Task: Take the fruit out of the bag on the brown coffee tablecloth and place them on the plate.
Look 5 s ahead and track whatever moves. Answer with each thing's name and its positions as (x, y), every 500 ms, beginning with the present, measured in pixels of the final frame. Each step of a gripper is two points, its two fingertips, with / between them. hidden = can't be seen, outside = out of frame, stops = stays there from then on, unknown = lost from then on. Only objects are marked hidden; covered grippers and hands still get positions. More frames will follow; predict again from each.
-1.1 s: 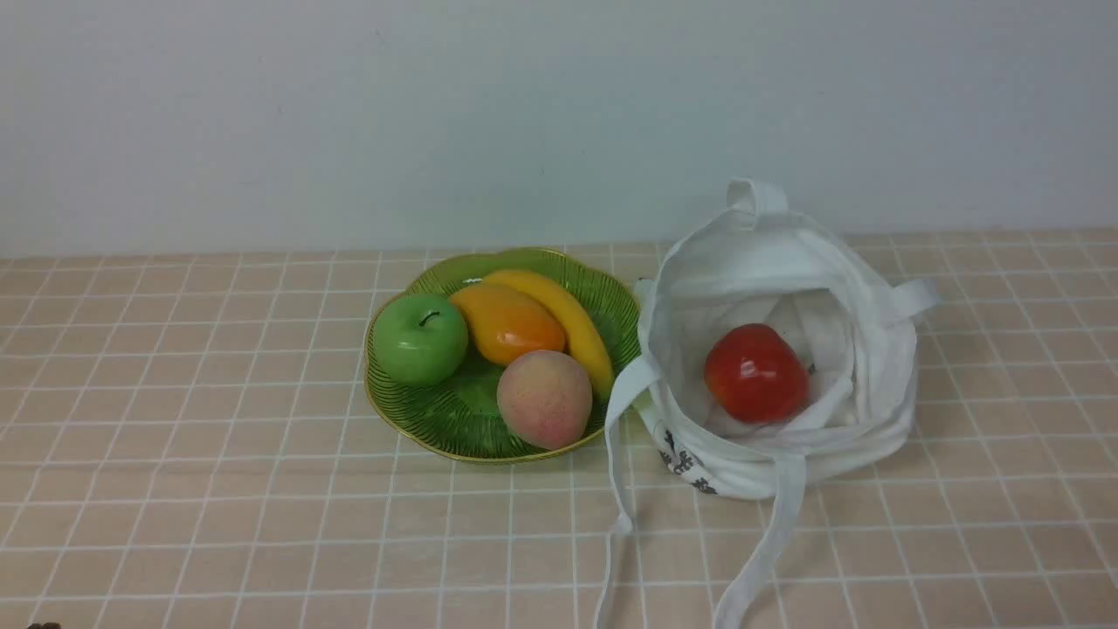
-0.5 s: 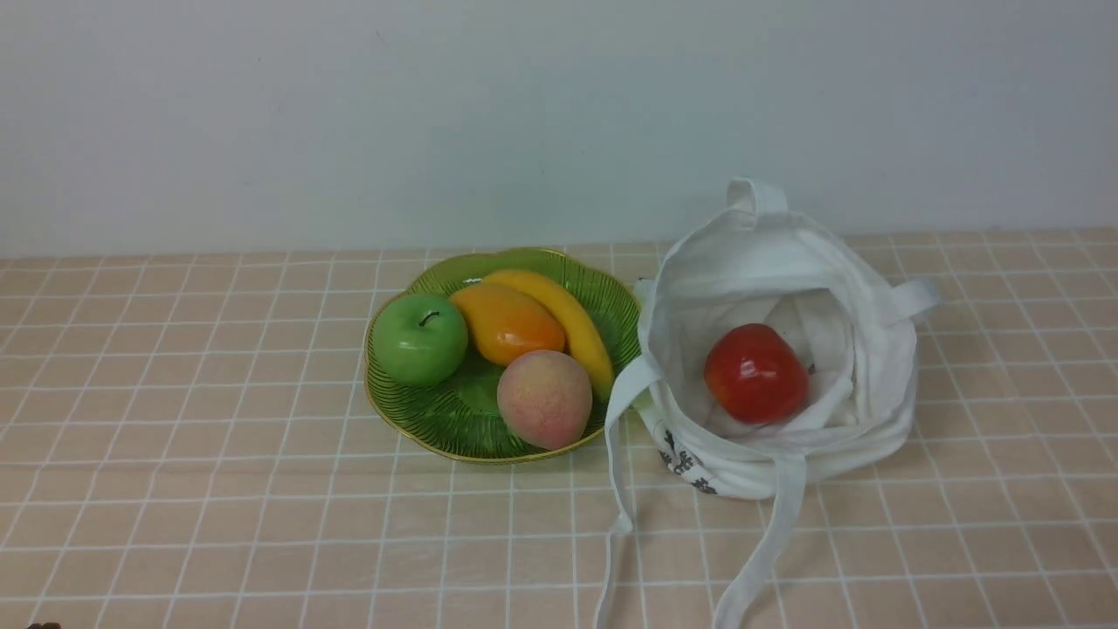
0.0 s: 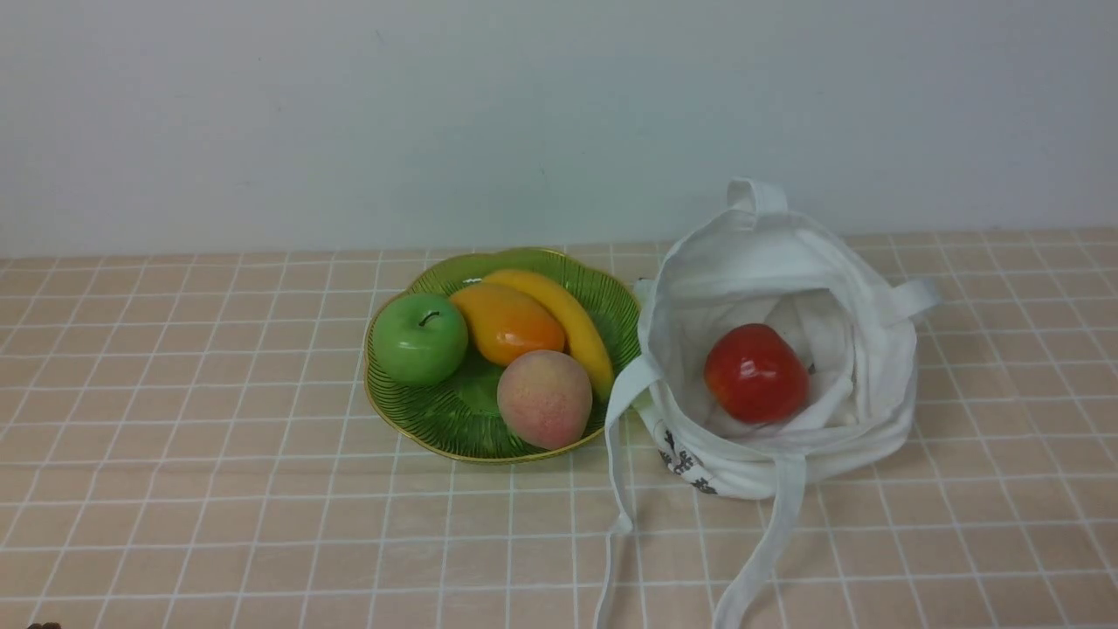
red apple: (756, 372) (756, 372) (756, 372) (756, 372) (756, 372) (756, 372) (756, 372) (757, 372) (758, 372) (778, 374) (714, 306)
robot's right gripper: outside outside outside outside outside (975, 573)/(979, 573) (799, 405)/(828, 393) (724, 379)/(804, 352) (726, 396)/(798, 366) (747, 399)/(814, 368) (659, 282)/(733, 261)

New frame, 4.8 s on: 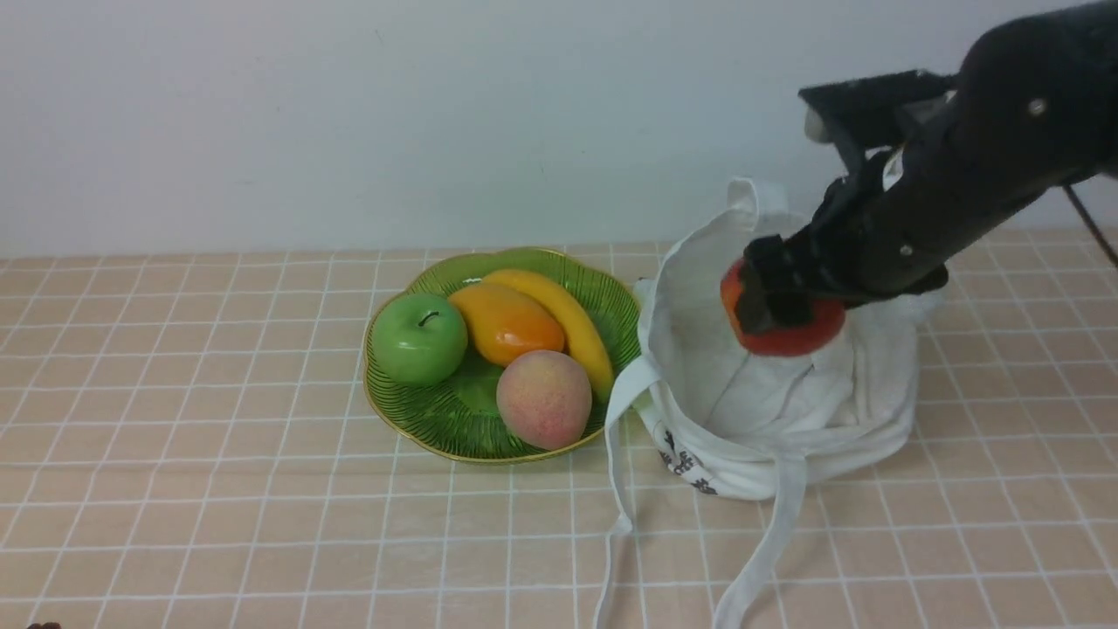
red apple: (783, 304) (577, 310) (488, 318) stops
robot's right gripper: (753, 320)/(833, 298) (500, 329)/(565, 295) (479, 343)/(548, 301) (494, 321)/(562, 272) (751, 146)/(758, 140) outside outside outside outside outside outside

